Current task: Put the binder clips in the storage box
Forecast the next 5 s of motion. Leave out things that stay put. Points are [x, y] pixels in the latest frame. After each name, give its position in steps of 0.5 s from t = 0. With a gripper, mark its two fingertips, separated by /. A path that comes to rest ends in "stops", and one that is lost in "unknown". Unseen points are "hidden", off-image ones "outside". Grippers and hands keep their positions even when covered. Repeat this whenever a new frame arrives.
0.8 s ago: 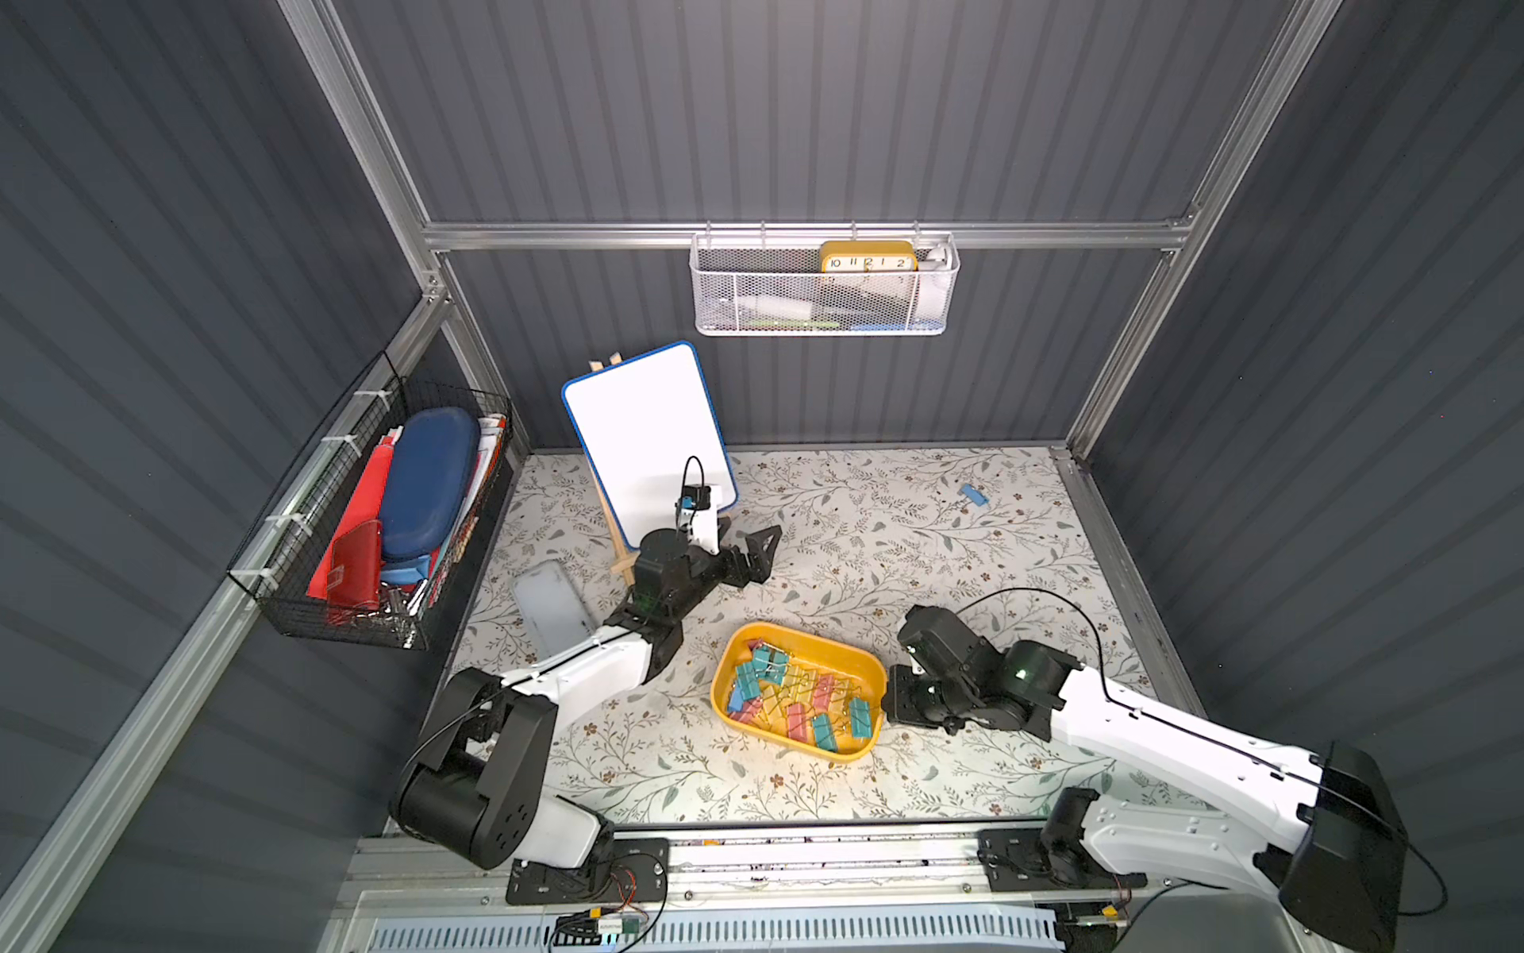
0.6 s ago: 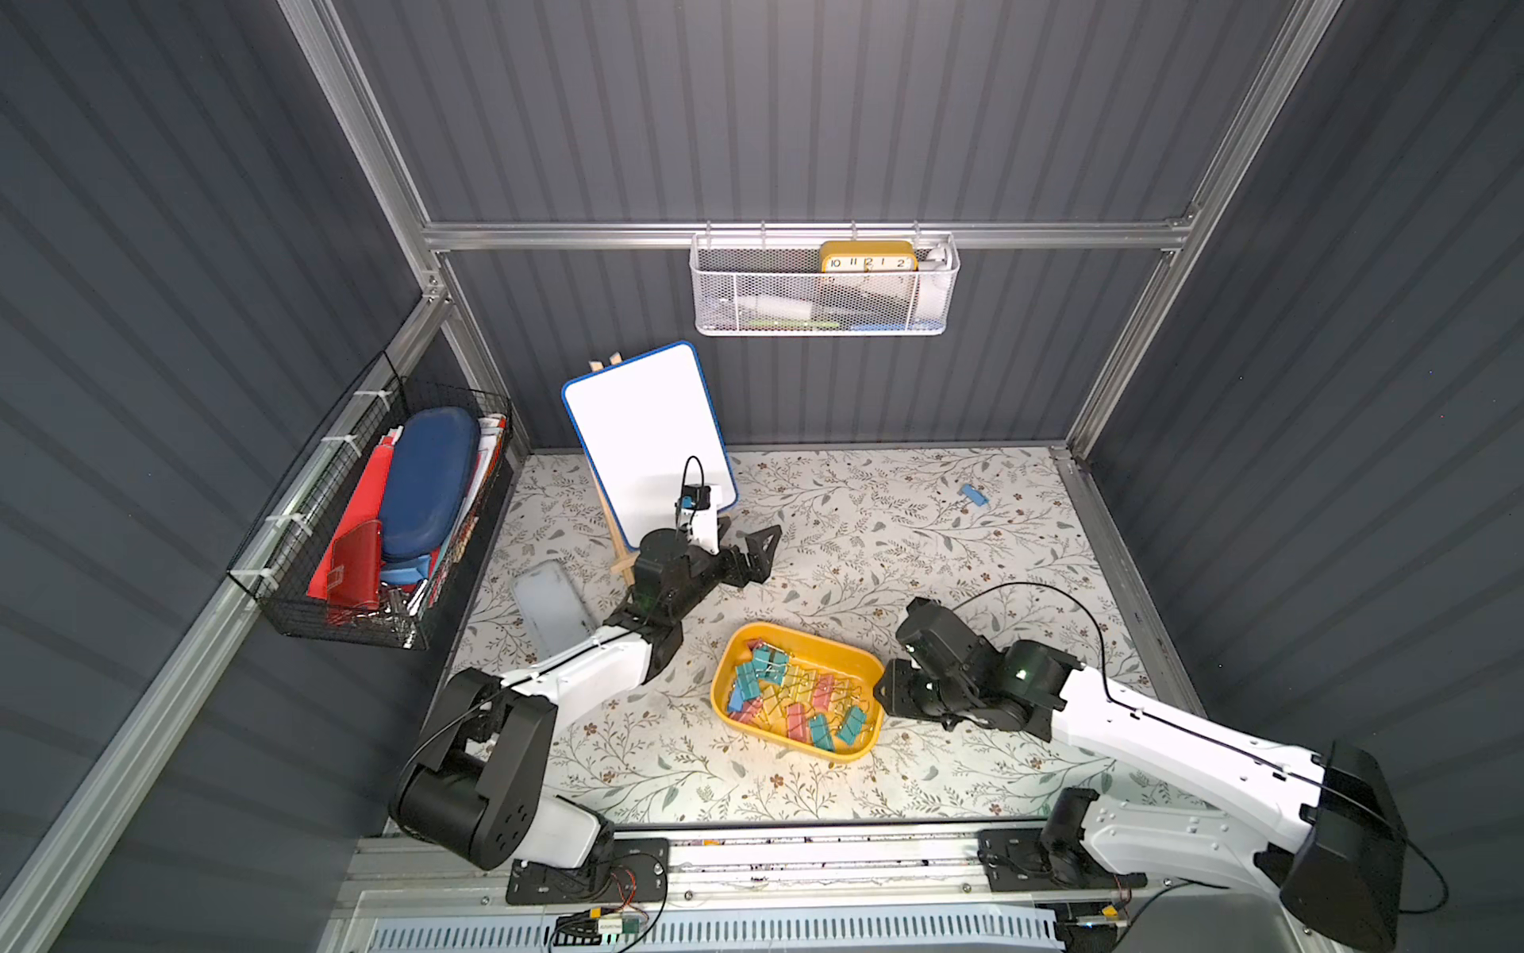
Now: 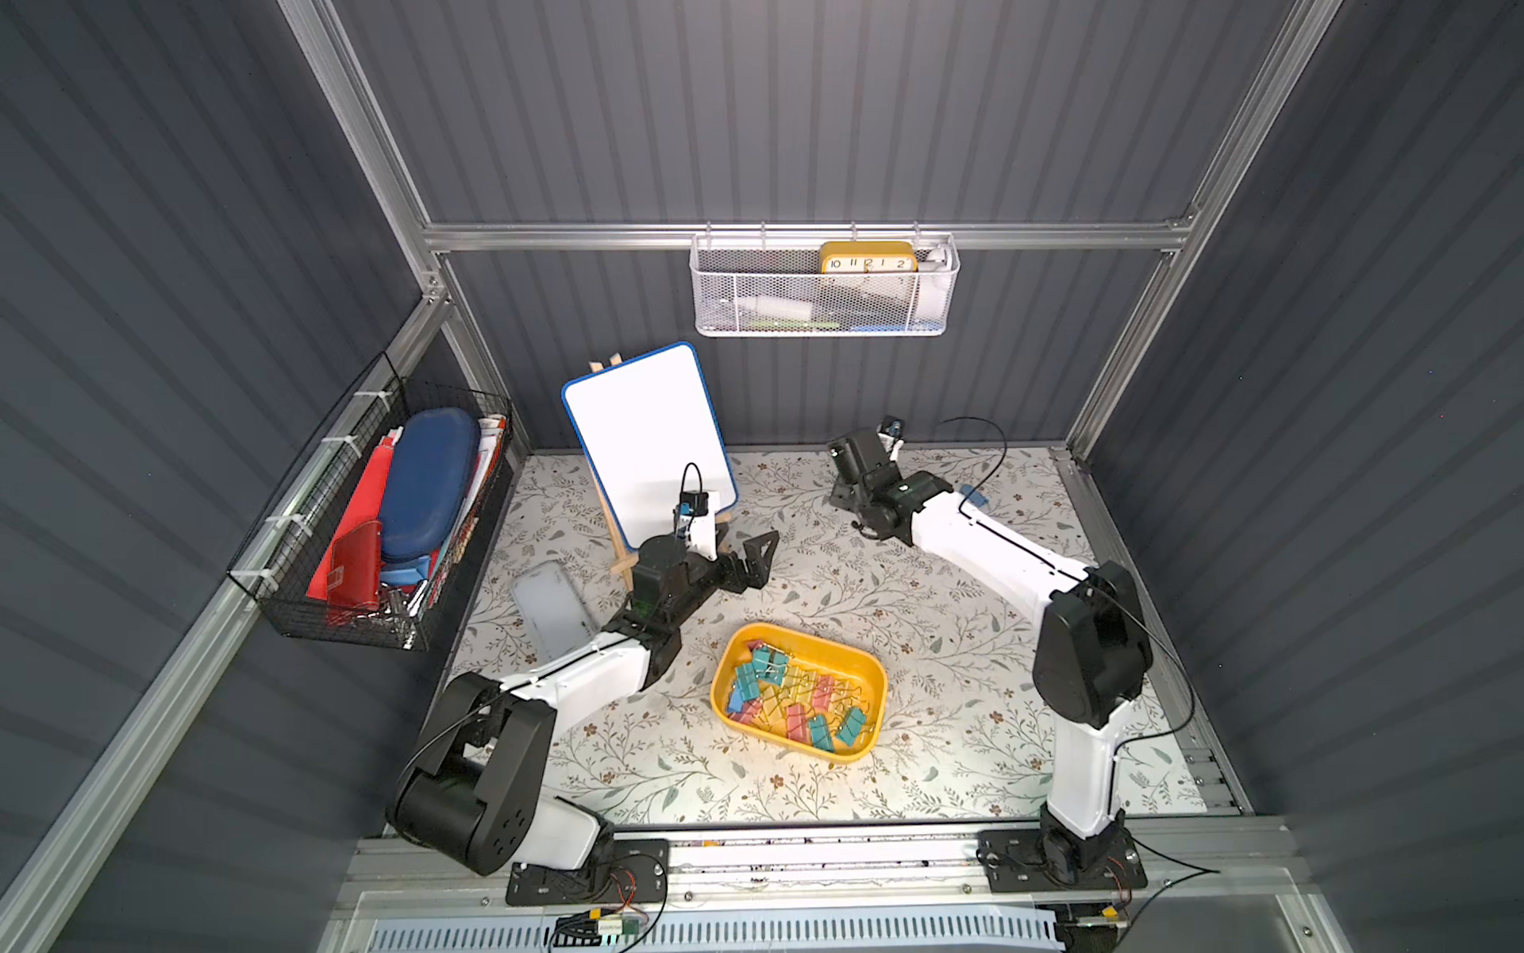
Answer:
blue binder clip: [974, 493] hidden hidden hidden [967, 491] [876, 544] hidden hidden [855, 708] stops
left gripper: [779, 531]/[764, 584] [779, 533]/[764, 586] [779, 535]/[766, 588] [779, 536]/[767, 588] [779, 536]/[767, 588] [779, 532]/[765, 584] [779, 533]/[764, 587] [779, 534]/[764, 588] [763, 532]/[750, 590] [671, 548]/[688, 599] [604, 540]/[627, 588]
right gripper: [831, 500]/[843, 488] [930, 507]/[923, 476] [957, 513]/[955, 481] [972, 510]/[973, 486] [972, 503]/[970, 484] [879, 554]/[887, 539] [863, 660]/[864, 641] [848, 712]/[848, 689] [853, 673]/[849, 647] [972, 607]/[982, 577] [991, 598]/[1002, 567]

